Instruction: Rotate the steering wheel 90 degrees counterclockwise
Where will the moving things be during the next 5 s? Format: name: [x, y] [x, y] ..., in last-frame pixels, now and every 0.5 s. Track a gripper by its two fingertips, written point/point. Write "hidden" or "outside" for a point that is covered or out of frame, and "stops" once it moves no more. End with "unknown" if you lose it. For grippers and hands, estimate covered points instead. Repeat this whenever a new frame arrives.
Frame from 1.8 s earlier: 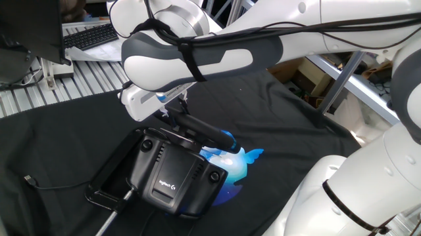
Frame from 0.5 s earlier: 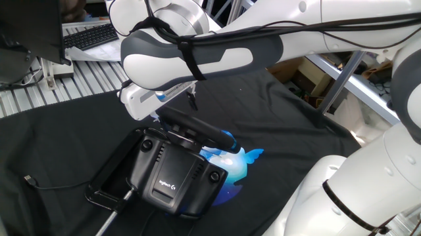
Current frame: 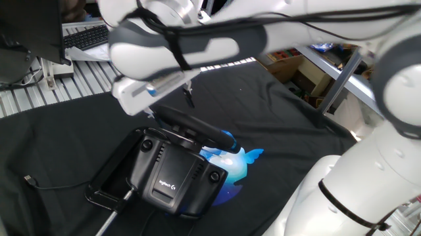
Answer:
gripper: [190, 108]/[164, 125] [184, 103]/[157, 119] [175, 100]/[147, 114] [174, 100]/[147, 115] [175, 100]/[149, 117] [177, 102]/[152, 118] [177, 103]/[152, 119] stops

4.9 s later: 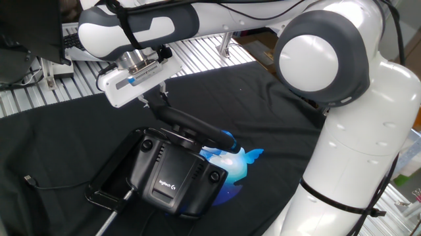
gripper: [178, 106]/[153, 122] [178, 106]/[153, 122] [171, 110]/[162, 116] [172, 107]/[163, 113] [174, 108]/[165, 114] [177, 109]/[168, 116] [177, 109]/[169, 116] stops

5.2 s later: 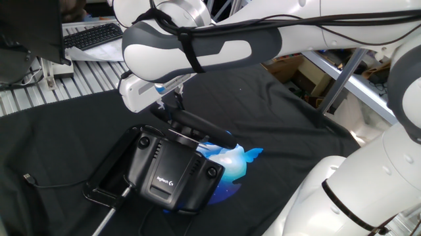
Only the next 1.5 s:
gripper: [180, 111]/[172, 117] [180, 111]/[172, 117] [181, 111]/[171, 118] [191, 108]/[164, 123]

